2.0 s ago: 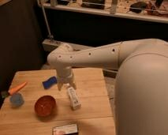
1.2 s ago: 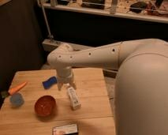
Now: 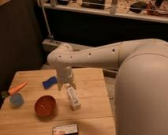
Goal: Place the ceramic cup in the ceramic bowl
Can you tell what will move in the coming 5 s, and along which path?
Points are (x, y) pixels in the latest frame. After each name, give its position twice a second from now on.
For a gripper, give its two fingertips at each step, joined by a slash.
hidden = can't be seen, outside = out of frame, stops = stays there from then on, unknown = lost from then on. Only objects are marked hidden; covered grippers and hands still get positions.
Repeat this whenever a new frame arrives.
robot's right gripper: (59, 88)/(75, 87) (59, 88)/(75, 87) (58, 89)/(74, 87) (46, 93)/(63, 89) (22, 100)/(41, 94) (6, 104)/(27, 95) outside/(18, 95) outside/(18, 93) (1, 101)/(20, 92) (5, 99)/(23, 90) (9, 99)/(26, 91)

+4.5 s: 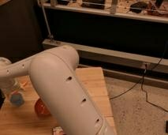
blue-gray ceramic cup: (17, 100) (17, 100) (17, 100) (13, 99) (13, 99) (22, 99) (32, 100) (40, 101) (42, 106) (44, 109) (43, 109)
robot's right gripper: (5, 99)/(23, 90) (9, 99)/(26, 91) (11, 103)/(27, 94) (16, 101)/(21, 97) (15, 95)/(16, 95) (31, 92)/(33, 92) (41, 93)/(42, 93) (43, 98)/(45, 97) (44, 103)/(48, 101) (40, 110)/(54, 100) (38, 110)/(53, 99)

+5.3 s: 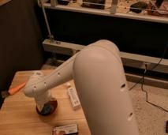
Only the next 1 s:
robot's right gripper: (38, 109)/(53, 98) (36, 107)/(52, 96) (39, 100)/(56, 90)

